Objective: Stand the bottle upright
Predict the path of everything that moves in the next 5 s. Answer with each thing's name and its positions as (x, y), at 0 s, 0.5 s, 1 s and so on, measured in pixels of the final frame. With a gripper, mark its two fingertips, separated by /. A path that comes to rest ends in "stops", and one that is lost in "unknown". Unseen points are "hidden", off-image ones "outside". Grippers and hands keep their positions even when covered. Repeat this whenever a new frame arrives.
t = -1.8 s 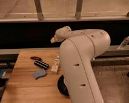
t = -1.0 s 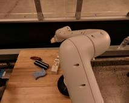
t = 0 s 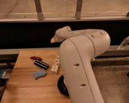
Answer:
robot's right gripper: (52, 43)/(60, 41) (52, 43)/(60, 41) (53, 47)/(62, 44) (55, 52)/(64, 50) (54, 57)/(63, 55) (54, 57)/(63, 55) (54, 59)/(63, 57) (53, 60)/(62, 58) (53, 60)/(62, 58) (53, 60)/(62, 58) (55, 61)/(59, 60)

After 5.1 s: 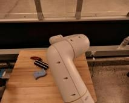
robot's right gripper: (56, 60)/(58, 60) (57, 58)/(58, 58) (59, 52)/(60, 52) (57, 46)/(58, 46) (56, 44)/(57, 44) (58, 45)/(59, 45) (59, 46)/(60, 46) (59, 46)/(60, 46) (59, 45)/(59, 45) (59, 44)/(60, 44) (60, 44)/(61, 44)

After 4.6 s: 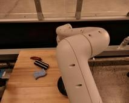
robot's right gripper: (60, 44)/(60, 44) (60, 44)/(61, 43) (59, 42)/(60, 42) (59, 41)/(60, 41) (59, 42)/(60, 42) (59, 42)/(60, 42) (59, 41)/(59, 41) (59, 41)/(59, 41) (58, 41)/(60, 41) (56, 41)/(60, 41) (57, 42)/(60, 41)

